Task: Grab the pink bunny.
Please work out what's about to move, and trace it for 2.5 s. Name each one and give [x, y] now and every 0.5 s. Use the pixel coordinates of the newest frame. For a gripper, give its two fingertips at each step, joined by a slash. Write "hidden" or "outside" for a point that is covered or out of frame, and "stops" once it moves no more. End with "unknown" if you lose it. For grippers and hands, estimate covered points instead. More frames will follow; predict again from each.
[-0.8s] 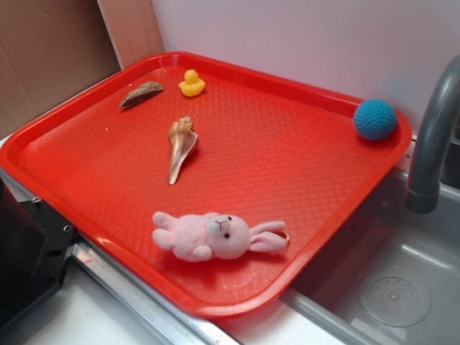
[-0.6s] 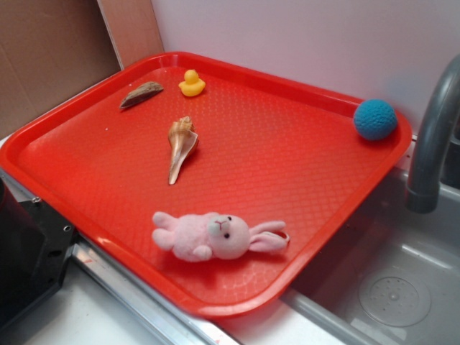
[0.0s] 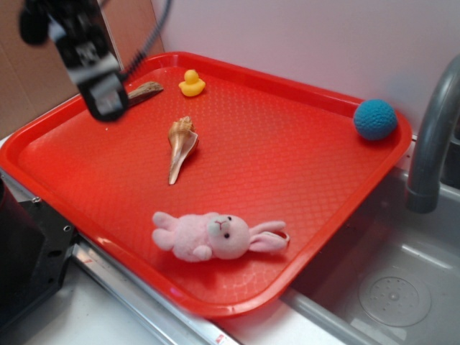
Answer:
pink plush bunny: [216, 236] [217, 236] [225, 236] [227, 206] [170, 127] [78, 32]
black robot gripper: [111, 116]/[93, 75] [178, 243]/[170, 176] [196, 303]/[195, 225] [195, 257]/[192, 219] [140, 170]/[134, 139] [66, 66]/[45, 56]

